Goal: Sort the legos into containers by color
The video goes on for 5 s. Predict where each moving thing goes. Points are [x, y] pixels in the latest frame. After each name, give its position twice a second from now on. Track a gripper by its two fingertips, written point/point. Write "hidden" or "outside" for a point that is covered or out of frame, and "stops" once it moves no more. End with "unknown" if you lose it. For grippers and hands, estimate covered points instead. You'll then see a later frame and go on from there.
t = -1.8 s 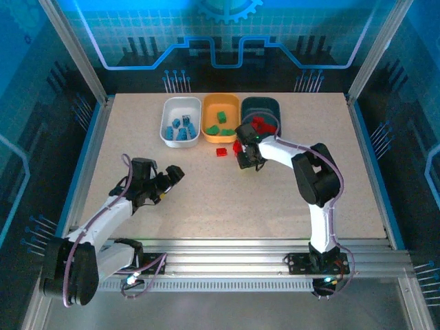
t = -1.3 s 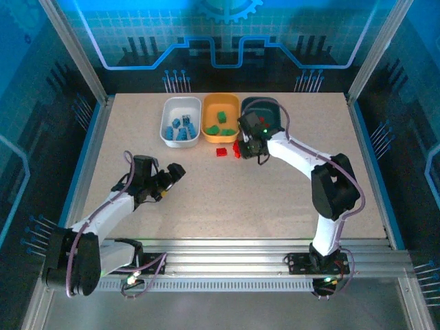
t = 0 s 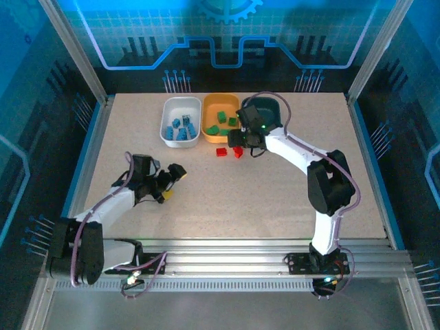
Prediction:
red lego brick: [239, 153] hidden hidden hidden [265, 140] hidden hidden hidden [269, 113] stops
robot's left gripper: [173, 191]/[186, 175] [187, 188]/[201, 174] [183, 176]/[198, 164] [182, 177]/[198, 165] [183, 178]/[198, 165] [187, 177]/[203, 164] [186, 181]/[202, 168] [184, 180]/[200, 168] [185, 181]/[200, 169] [185, 181]/[200, 169] [188, 181]/[206, 169]
robot's right gripper: [233, 141]/[250, 141] [230, 160]/[246, 159] [231, 154]/[244, 154] [238, 157]/[244, 157] [247, 137]/[253, 136] [257, 128]/[271, 128] [228, 154]/[245, 154] [227, 153]/[242, 154] [231, 148]/[244, 149] [233, 149]/[240, 149] [238, 142]/[246, 142]

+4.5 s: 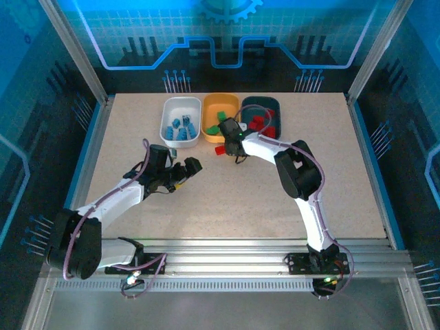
red lego brick: [220, 150] [220, 150] hidden [220, 150] hidden hidden hidden hidden hidden hidden [261, 129]
robot's left gripper: [185, 181]/[200, 169] [189, 181]/[206, 169] [204, 161]/[225, 156] [210, 153]/[228, 152] [209, 154]/[224, 152] [210, 153]/[220, 153] [211, 154]/[219, 154] [223, 156]/[231, 157] [255, 127]/[264, 127] [254, 128]/[272, 129] [219, 120]/[244, 124]
robot's right gripper: [233, 149]/[240, 149] [239, 141]/[246, 141] [258, 122]/[271, 124] [265, 132]/[280, 135] [266, 139]/[280, 142] [265, 140]/[279, 142] [265, 140]/[279, 142] [267, 139]/[281, 142] [279, 140]/[293, 144] [285, 139]/[299, 145] [268, 132]/[292, 134]

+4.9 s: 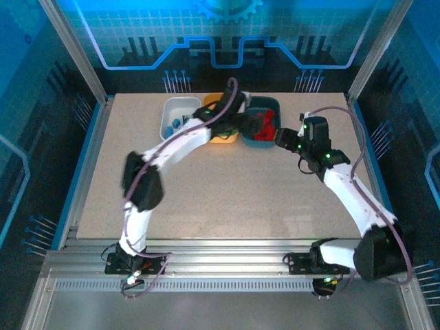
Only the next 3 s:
robot's left gripper: [235, 120]/[258, 124] [162, 154]/[189, 155] [135, 171]/[160, 170] [143, 157]/[167, 157] [138, 155]/[162, 153] stops
robot's right gripper: [280, 134]/[297, 138] [266, 136]/[293, 133] [273, 172]/[296, 162] [282, 160]/[305, 154] [281, 159]/[304, 154] [282, 156]/[305, 152] [283, 156]/[305, 152]

